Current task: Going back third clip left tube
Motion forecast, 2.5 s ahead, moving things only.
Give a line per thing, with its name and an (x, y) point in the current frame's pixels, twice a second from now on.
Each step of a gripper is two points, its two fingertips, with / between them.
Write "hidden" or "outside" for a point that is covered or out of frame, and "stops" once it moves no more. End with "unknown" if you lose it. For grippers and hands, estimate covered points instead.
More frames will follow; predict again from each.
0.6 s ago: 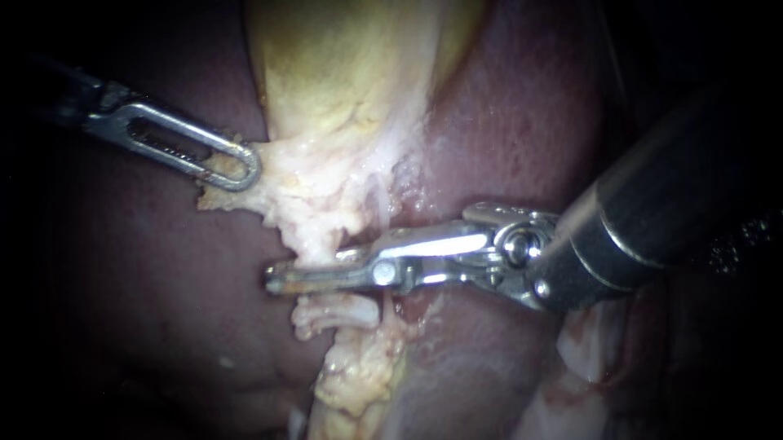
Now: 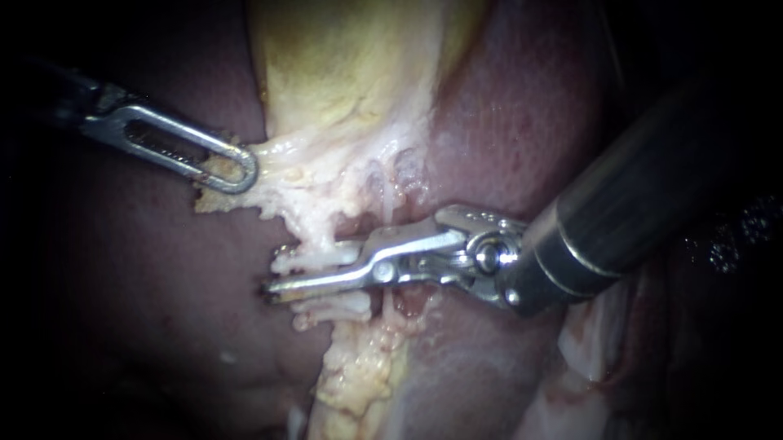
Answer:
white surgical clip: (314, 258) (317, 255) (320, 251) (321, 251) (321, 251) (346, 246)
left gripper: (254, 174)/(247, 178) (254, 175)/(247, 180) (253, 177)/(246, 182) (253, 177)/(246, 182) (253, 176)/(246, 181) (298, 180)/(290, 185)
right gripper: (269, 281)/(266, 296) (319, 253)/(316, 291) (368, 226)/(366, 286) (425, 230)/(432, 303) (460, 214)/(465, 288) (464, 216)/(470, 292)

